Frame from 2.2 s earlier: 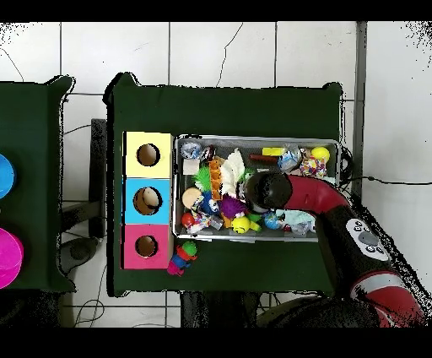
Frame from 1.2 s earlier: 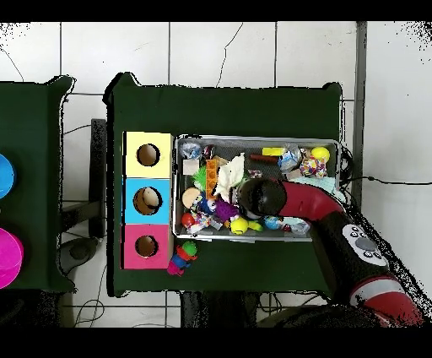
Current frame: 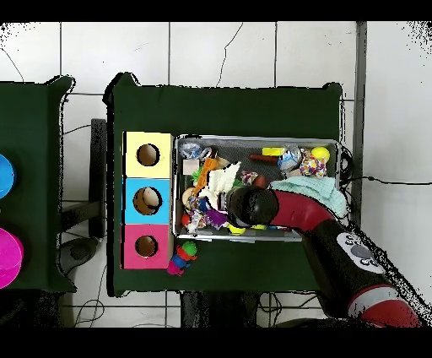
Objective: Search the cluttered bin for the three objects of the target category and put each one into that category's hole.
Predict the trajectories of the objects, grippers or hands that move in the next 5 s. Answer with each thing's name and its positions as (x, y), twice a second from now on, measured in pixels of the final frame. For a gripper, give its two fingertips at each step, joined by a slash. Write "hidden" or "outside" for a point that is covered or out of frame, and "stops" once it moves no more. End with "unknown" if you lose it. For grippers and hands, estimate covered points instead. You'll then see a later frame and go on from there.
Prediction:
cream cloth: (221, 185) (217, 188) (210, 192) (199, 199) (195, 202) (194, 203) (196, 201) (199, 202) stops
long orange brick: (205, 176) (204, 175) (203, 173) (205, 170) (232, 163) (240, 164) stops
green spiky ball with eyes: (236, 186) (232, 187) (227, 190) (221, 195) (232, 192) (232, 194) (232, 194) hidden (229, 197) stops
blue spiky ball with eyes: hidden hidden (221, 179) (220, 178) (225, 177) (230, 177) (230, 177) hidden (230, 177) stops
gripper: (222, 199)/(234, 200) (217, 199)/(229, 199) (212, 200)/(224, 200) (201, 202)/(213, 202) (187, 199)/(200, 199) (182, 198)/(195, 197) (191, 191)/(204, 190) (206, 171)/(220, 169) (229, 164)/(243, 162) (251, 171)/(264, 169) (258, 189)/(271, 188)

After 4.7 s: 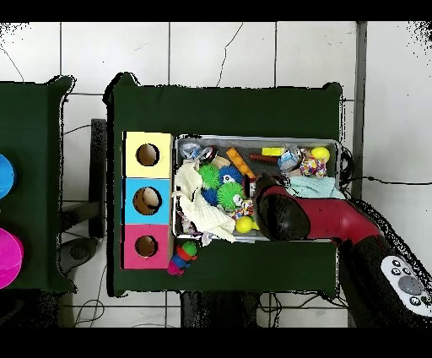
crushed black and orange can: (250, 204) (250, 204) (250, 204) (250, 204) (249, 203) (248, 203) (248, 202) (248, 201) (250, 197) (249, 188) (229, 180)
gripper: (254, 177)/(268, 176) (259, 195)/(272, 194) (261, 200)/(274, 199) (258, 198)/(270, 197) (251, 198)/(263, 197) (248, 201)/(260, 200) (249, 202)/(259, 202) (253, 201)/(254, 201) (257, 199)/(258, 199) (258, 187)/(259, 187) (233, 173)/(235, 173)

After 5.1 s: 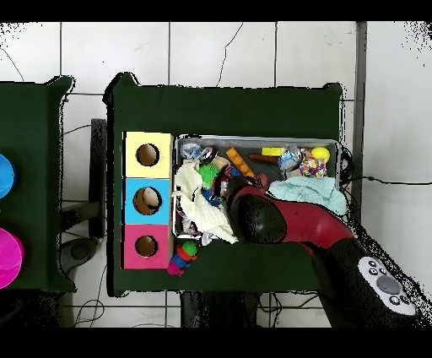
crushed black and orange can: (223, 178) (194, 186) (183, 207) (160, 227) (144, 241) (144, 246) stops
gripper: (228, 173)/(229, 173) (196, 184)/(198, 184) (184, 208)/(185, 208) (166, 225)/(167, 225) (144, 239)/(145, 239) (145, 249)/(147, 249) (150, 247)/(151, 247) (149, 246)/(150, 246) (149, 246)/(150, 246) (147, 246)/(152, 246) (141, 245)/(155, 245)

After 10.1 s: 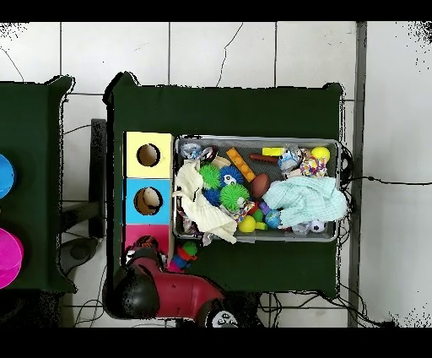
gripper: (143, 241)/(157, 243) (144, 239)/(157, 241) (144, 239)/(157, 241) (149, 235)/(162, 238) (170, 219)/(183, 224) (205, 216)/(217, 221) (244, 223)/(256, 227) (265, 225)/(276, 228) (275, 218)/(287, 221) (291, 210)/(303, 211) (308, 219)/(320, 219)

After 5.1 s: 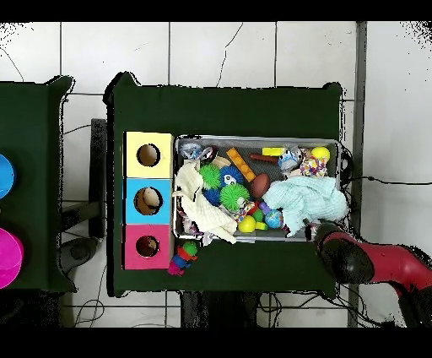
cream cloth: (202, 204) (202, 204) (202, 204) (201, 204) (198, 205) (191, 206) (192, 208) (194, 209) (193, 207) (190, 205) (189, 205)
light blue cloth: (306, 202) (304, 193) (301, 185) (285, 180) (254, 177) (224, 183) stops
green spiky ball with eyes: (234, 197) (234, 197) (234, 197) (229, 197) (214, 199) (194, 205) (195, 206) (197, 203) (195, 202) stops
blue spiky ball with eyes: (230, 177) (230, 177) (229, 177) (224, 176) (221, 175) (225, 174) (225, 174) (225, 174) (225, 174) hidden hidden
brown toy football: (260, 185) (257, 185) (252, 186) (242, 184) (241, 177) (259, 170) stops
gripper: (311, 220)/(323, 220) (310, 203)/(322, 201) (297, 191)/(308, 189) (277, 186)/(289, 182) (221, 184)/(232, 180) (207, 191)/(219, 188) (214, 198)/(225, 196) (220, 203)/(231, 201) (216, 201)/(227, 201) (210, 204)/(222, 205) (213, 213)/(225, 215)

